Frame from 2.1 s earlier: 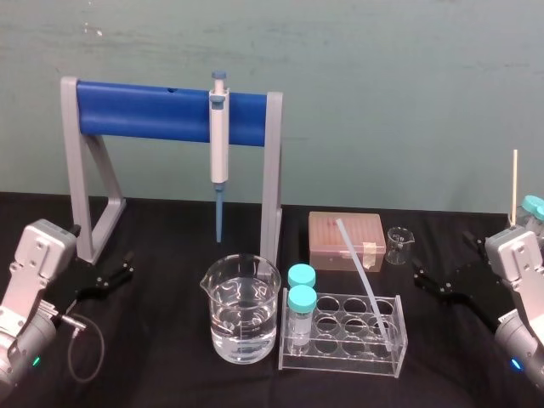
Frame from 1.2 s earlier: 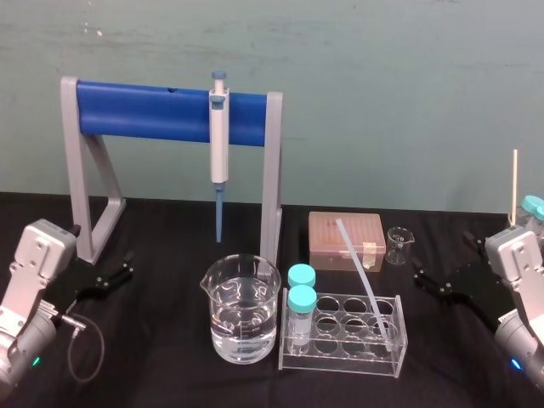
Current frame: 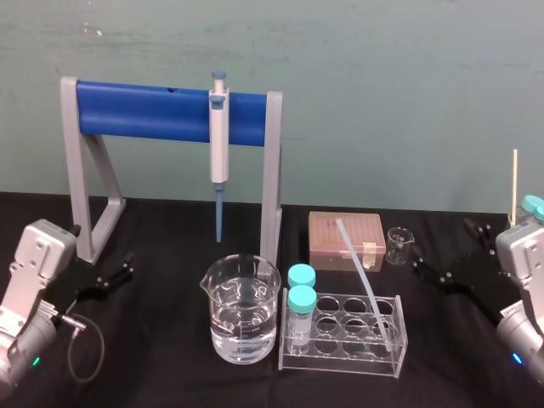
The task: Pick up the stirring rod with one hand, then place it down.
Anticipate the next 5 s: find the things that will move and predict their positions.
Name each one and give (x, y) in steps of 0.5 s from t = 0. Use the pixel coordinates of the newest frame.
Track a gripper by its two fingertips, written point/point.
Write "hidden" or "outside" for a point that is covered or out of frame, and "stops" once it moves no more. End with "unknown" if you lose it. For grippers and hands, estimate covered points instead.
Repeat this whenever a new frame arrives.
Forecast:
translucent white stirring rod: (366, 285) (366, 285) (366, 285) (366, 285) (366, 285) (366, 285) (366, 284) (368, 284) (369, 283) (370, 276) (373, 242)
robot's right gripper: (413, 243)/(462, 219) (371, 220)/(420, 186) (340, 221)/(381, 192) (332, 230)/(370, 205) (324, 250)/(359, 225) (322, 253)/(357, 228) (324, 251)/(355, 230) (333, 245)/(347, 235) (341, 243)/(344, 241) (343, 239)/(347, 237) (350, 200)/(354, 198)

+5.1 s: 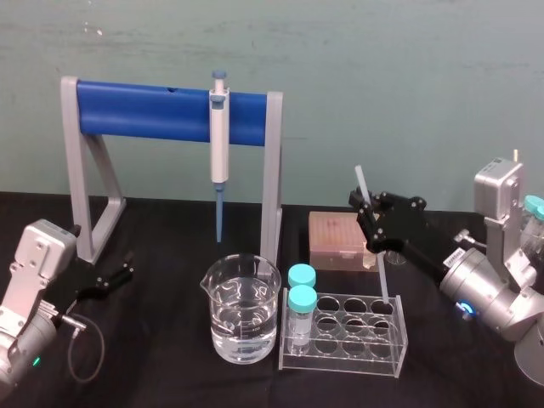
translucent white stirring rod: (374, 235) (400, 202) (421, 213) stops
robot's right gripper: (352, 192)/(355, 189) (385, 157)/(389, 154) (410, 174)/(414, 171) stops

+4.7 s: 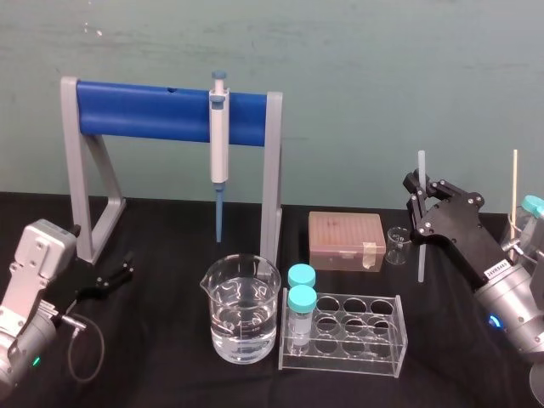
translucent white stirring rod: (422, 217) (422, 217) (422, 217) (398, 221) (378, 233) (375, 240) (371, 247) (371, 257) (370, 266) (370, 274) (371, 279)
robot's right gripper: (409, 174)/(413, 171) (409, 174)/(413, 171) (409, 174)/(413, 171) (380, 181)/(384, 178) (359, 193)/(363, 190) (355, 201)/(359, 198) (352, 206)/(355, 203) (350, 217)/(354, 214) (347, 228)/(351, 225) (347, 237)/(351, 234) (347, 240)/(350, 238)

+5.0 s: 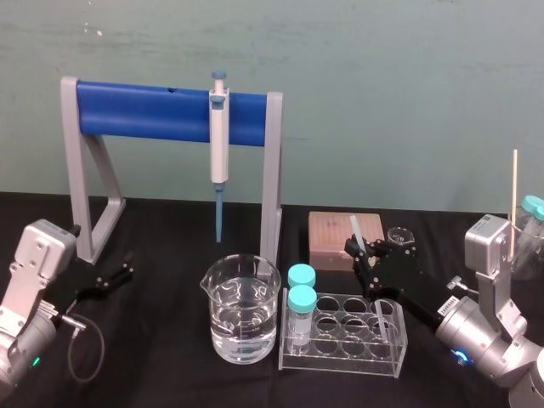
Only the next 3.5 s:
robot's right gripper: (347, 240)/(350, 238) (343, 240)/(352, 233) (332, 246)/(359, 226) (327, 251)/(365, 222) (350, 212)/(396, 184) (388, 207)/(437, 188) (399, 243)/(446, 227) (398, 247)/(445, 232)

